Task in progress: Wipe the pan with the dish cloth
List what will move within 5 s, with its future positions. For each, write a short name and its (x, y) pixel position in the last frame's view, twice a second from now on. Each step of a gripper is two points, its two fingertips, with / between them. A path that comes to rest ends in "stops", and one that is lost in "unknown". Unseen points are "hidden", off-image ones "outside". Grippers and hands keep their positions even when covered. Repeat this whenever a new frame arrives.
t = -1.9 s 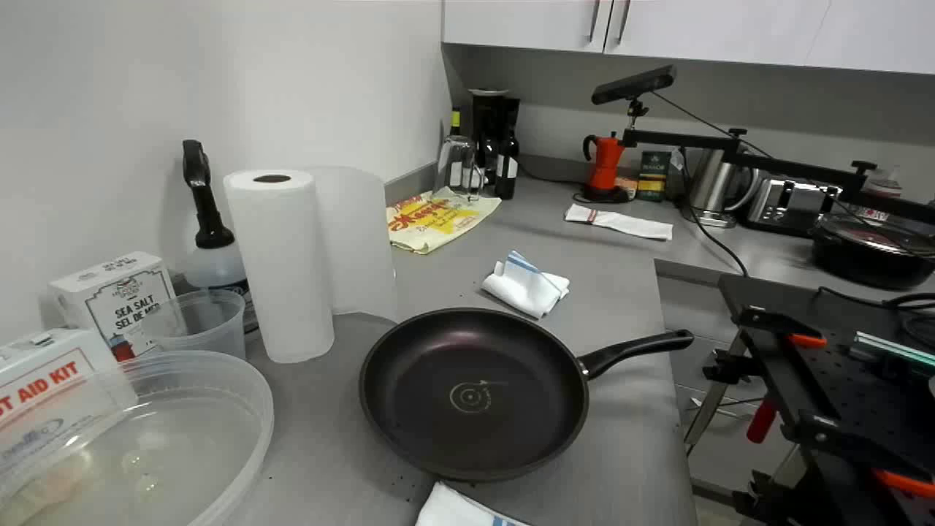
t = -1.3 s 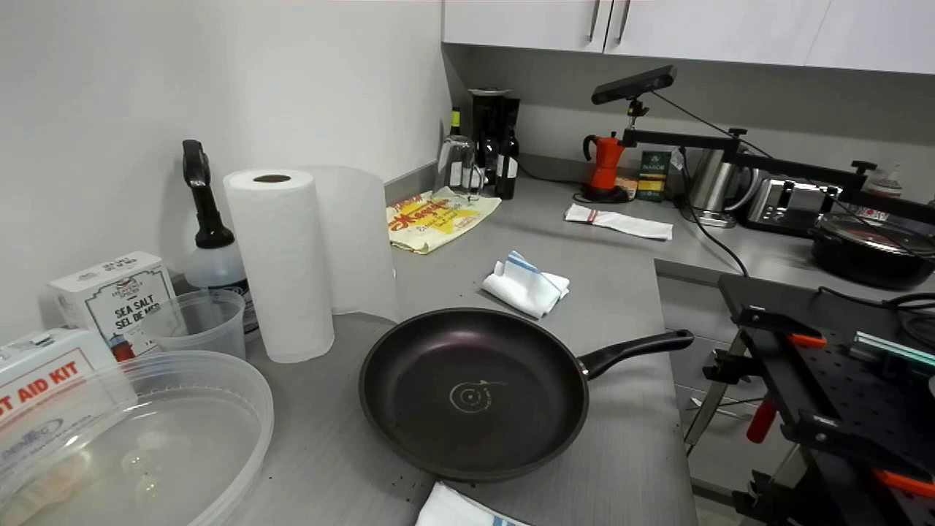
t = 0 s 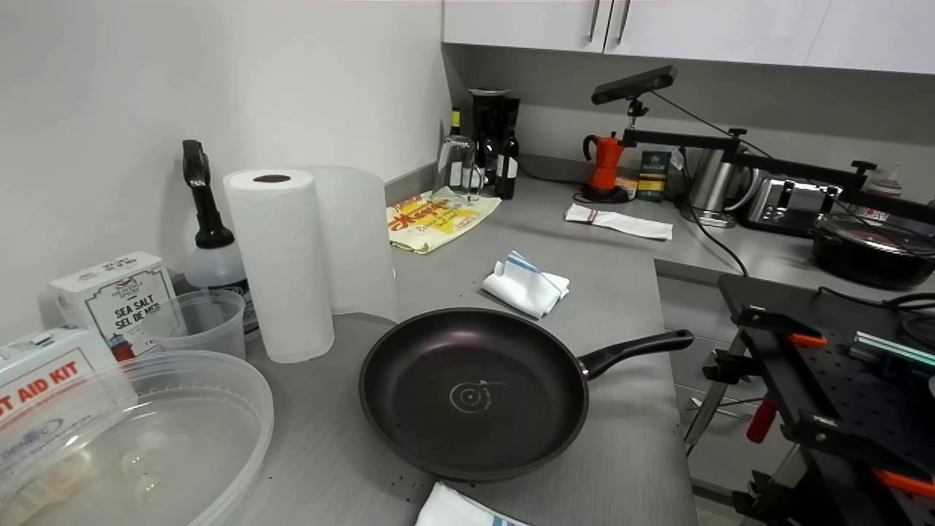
gripper: outside outside outside (607, 60)/(572, 55) (599, 106)/(561, 106) (600, 144)/(563, 148) (593, 175)/(555, 180) (587, 211)/(549, 217) (570, 233)/(533, 239) (567, 248)/(531, 255) (566, 257)/(531, 264)

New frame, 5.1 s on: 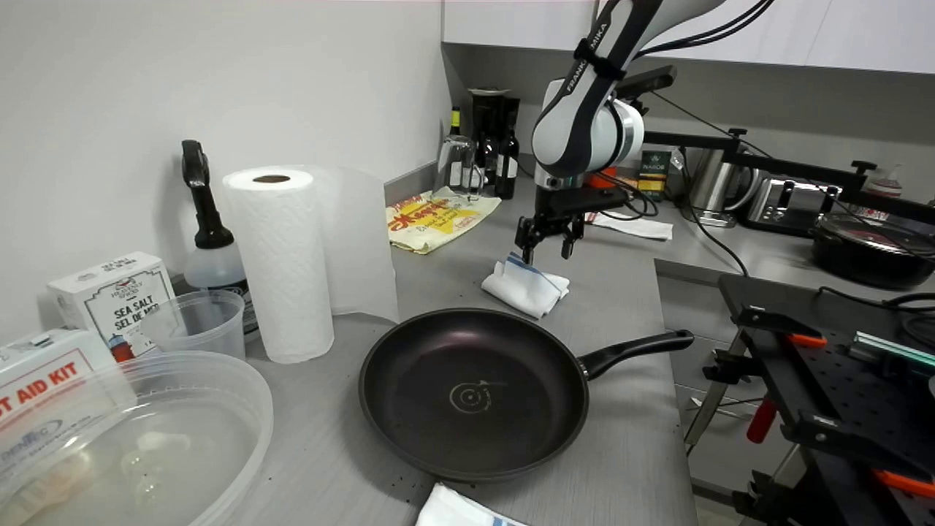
white dish cloth with blue stripes: (524, 286) (524, 286) (524, 286) (524, 286) (524, 287) (524, 288) (522, 288) (515, 284) (509, 280) stops
gripper: (564, 257)/(530, 265) (561, 258)/(528, 266) (561, 260)/(528, 268) (561, 260)/(529, 268) (556, 269)/(523, 276) (549, 284)/(516, 292) (542, 289)/(510, 297) (526, 290)/(511, 294) (517, 287)/(510, 289) stops

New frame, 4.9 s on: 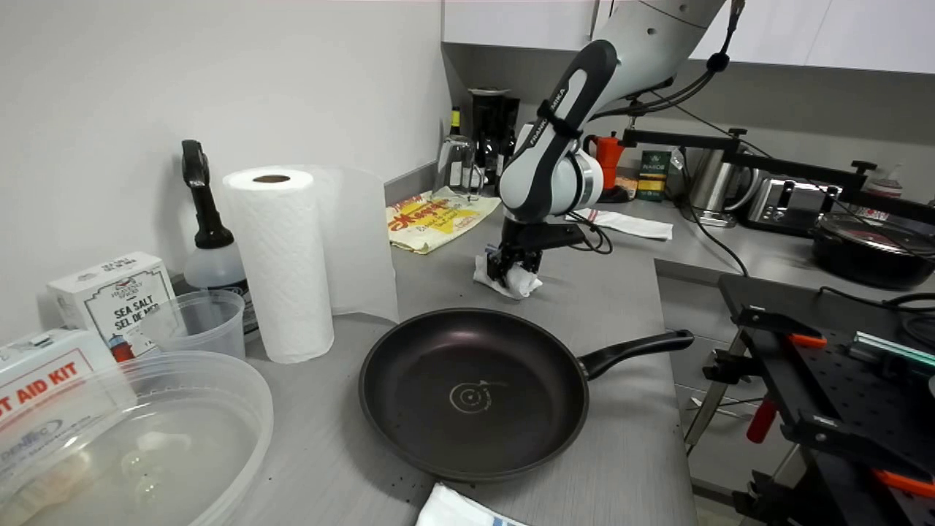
white dish cloth with blue stripes: (507, 276) (508, 279) (508, 282) (508, 282) (508, 282) (508, 282) (507, 281) (507, 280) (504, 278) (495, 276) (482, 274)
gripper: (511, 288)/(506, 289) (518, 286)/(498, 291) (522, 282)/(490, 289) (521, 282)/(489, 289) (522, 279)/(490, 286) (523, 276)/(494, 282) (515, 281)/(504, 284) (511, 282)/(507, 283) (509, 282)/(505, 283) (507, 275)/(503, 276) (493, 266)/(490, 267)

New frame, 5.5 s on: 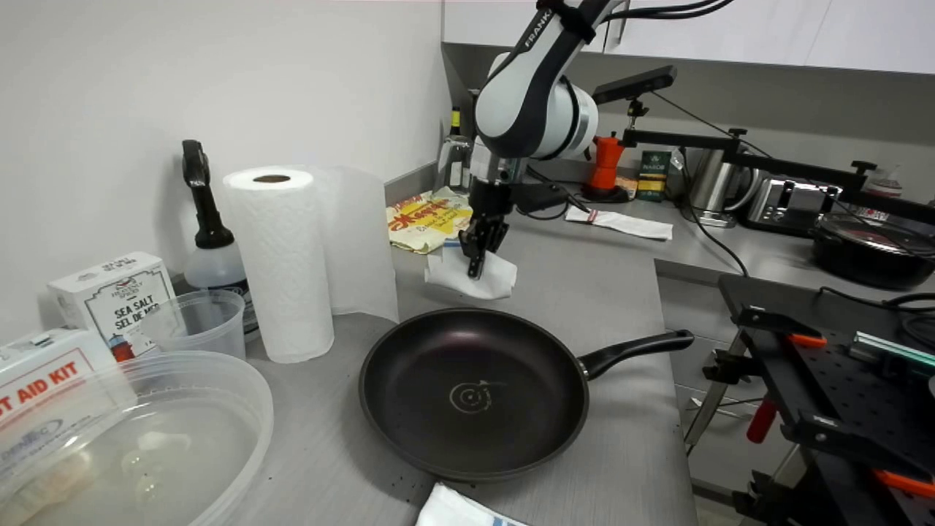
white dish cloth with blue stripes: (470, 272) (476, 292) (483, 302) (489, 317) (476, 335) (472, 350) (469, 360) (466, 371) (463, 381) (460, 402) (464, 426)
gripper: (478, 276)/(475, 278) (485, 302)/(482, 304) (491, 305)/(488, 307) (497, 318)/(494, 321) (485, 336)/(482, 339) (481, 354)/(478, 357) (480, 357)/(477, 360) (477, 369)/(473, 373) (474, 386)/(470, 389) (472, 403)/(468, 407) (477, 446)/(473, 452)

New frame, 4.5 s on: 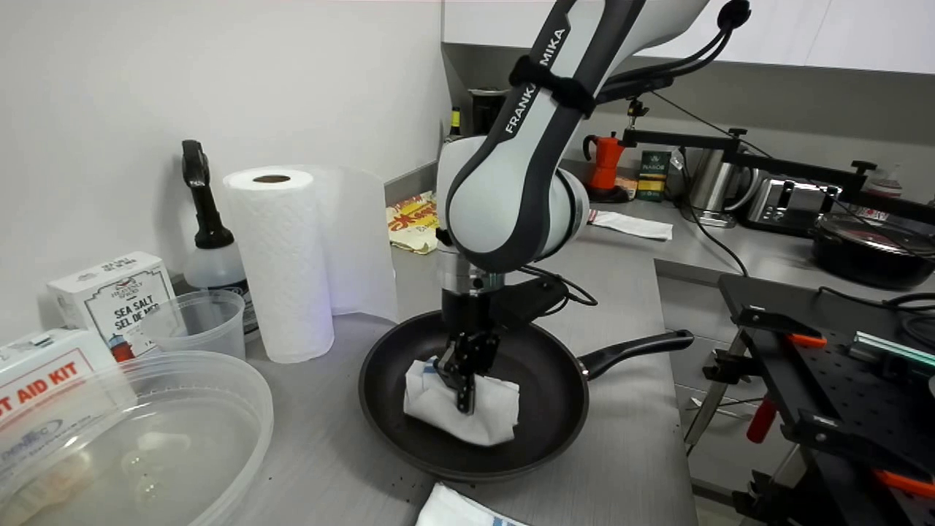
white dish cloth with blue stripes: (460, 403) (465, 428) (467, 441) (465, 425) (462, 357) (465, 301) (478, 268) (491, 236) (503, 256) (508, 274) (508, 280)
gripper: (472, 406)/(468, 410) (478, 449)/(473, 454) (480, 458)/(476, 463) (480, 438)/(475, 442) (475, 361)/(471, 362) (469, 300)/(464, 300) (474, 257)/(470, 258) (497, 236)/(493, 237) (511, 261)/(507, 262) (517, 266)/(505, 270) (521, 258)/(494, 268)

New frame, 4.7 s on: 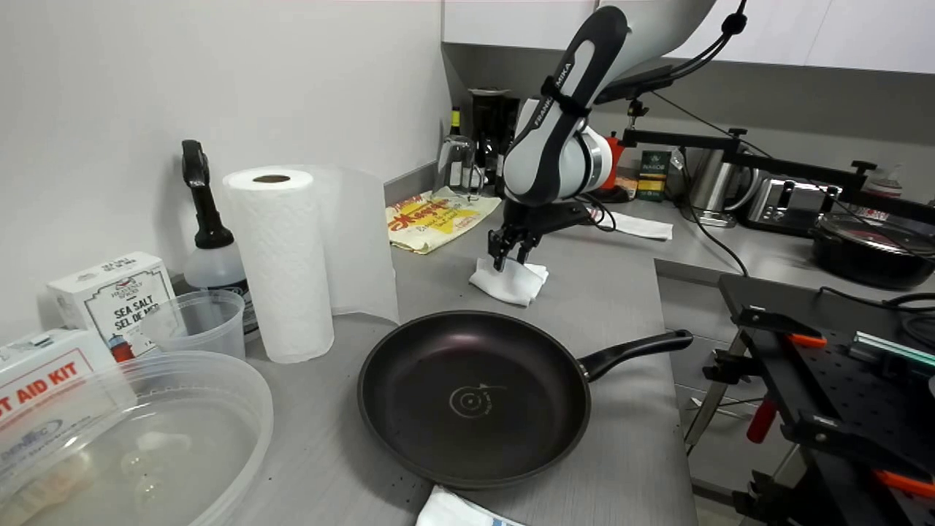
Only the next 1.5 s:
gripper: (519, 263)/(500, 270) (521, 246)/(492, 257) (533, 229)/(508, 241) (560, 221)/(538, 233)

